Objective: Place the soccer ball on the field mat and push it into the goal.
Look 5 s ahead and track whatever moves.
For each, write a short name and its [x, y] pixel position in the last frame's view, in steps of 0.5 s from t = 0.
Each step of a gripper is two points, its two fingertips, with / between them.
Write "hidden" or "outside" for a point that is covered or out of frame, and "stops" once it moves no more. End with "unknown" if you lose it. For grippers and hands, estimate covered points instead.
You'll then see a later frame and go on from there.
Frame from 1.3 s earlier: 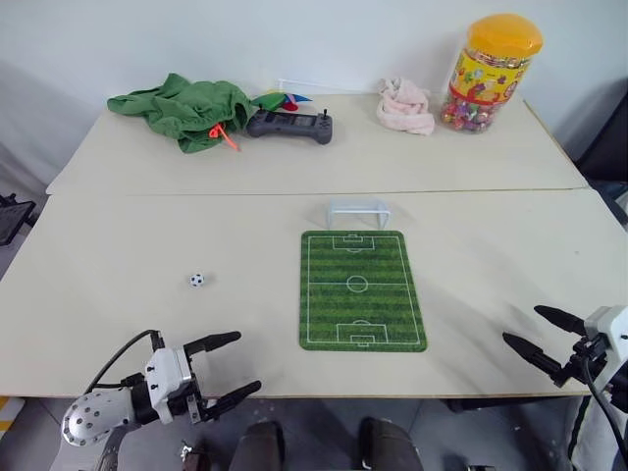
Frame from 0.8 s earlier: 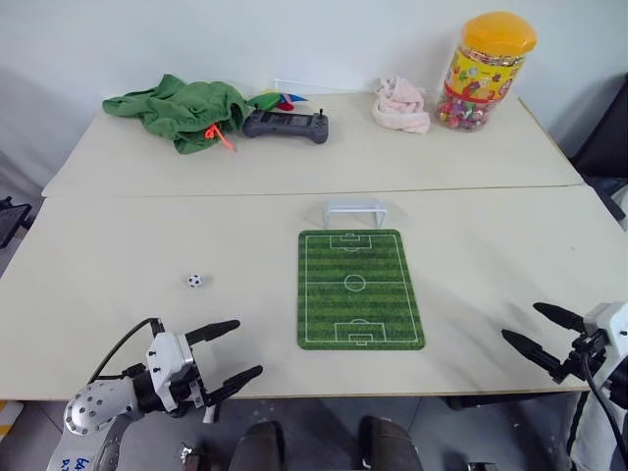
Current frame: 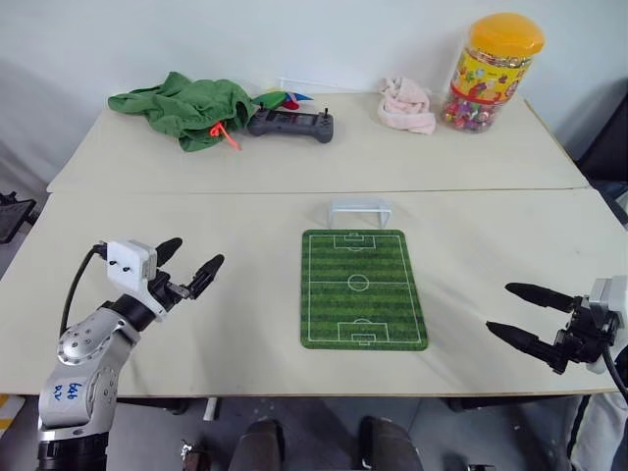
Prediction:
small soccer ball: hidden hidden [212, 279] [281, 299] [351, 324] [362, 330] [361, 331] [361, 331] hidden hidden hidden
left gripper: [182, 239]/[223, 256] [194, 255]/[227, 268] [214, 269]/[235, 279] [289, 289]/[298, 303] [361, 315]/[367, 333] [371, 321]/[376, 340] [371, 319]/[377, 346] [370, 306]/[382, 358] [373, 295]/[379, 328] [376, 283]/[384, 303] [387, 249]/[392, 255]
right gripper: [505, 286]/[486, 324] [506, 286]/[486, 321] [508, 281]/[488, 316] [508, 281]/[494, 321] [505, 310]/[494, 355] [512, 322]/[497, 368] [519, 321]/[502, 366] [522, 318]/[504, 362] [527, 313]/[511, 361] [529, 318]/[509, 363] [531, 321]/[505, 361]

